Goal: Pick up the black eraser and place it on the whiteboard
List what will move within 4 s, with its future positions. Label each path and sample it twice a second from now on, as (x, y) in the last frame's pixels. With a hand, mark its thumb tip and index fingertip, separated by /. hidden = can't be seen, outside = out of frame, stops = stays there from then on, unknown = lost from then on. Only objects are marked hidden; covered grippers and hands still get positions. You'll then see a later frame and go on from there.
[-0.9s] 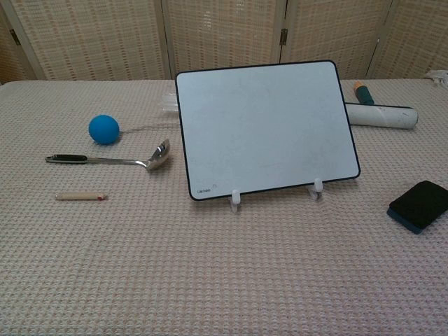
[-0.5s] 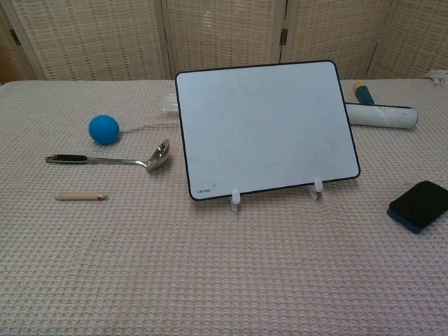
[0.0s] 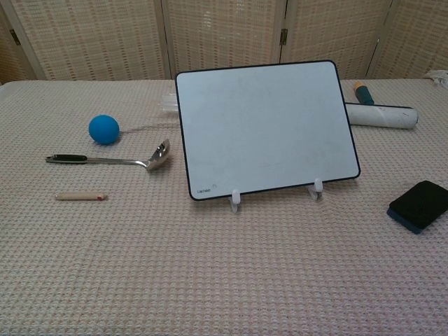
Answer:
black eraser with blue base: (421, 206) (421, 206) (422, 206) (424, 196) (395, 149) (329, 137) (287, 129) (286, 125) (286, 125)
five-fingered robot hand: outside (447, 207)/(419, 168) (447, 217)/(407, 183) (444, 206)/(417, 179) (414, 158)/(391, 129) (346, 145)/(326, 117) (301, 137)/(284, 110) (302, 139)/(271, 82) (404, 158)/(367, 71)

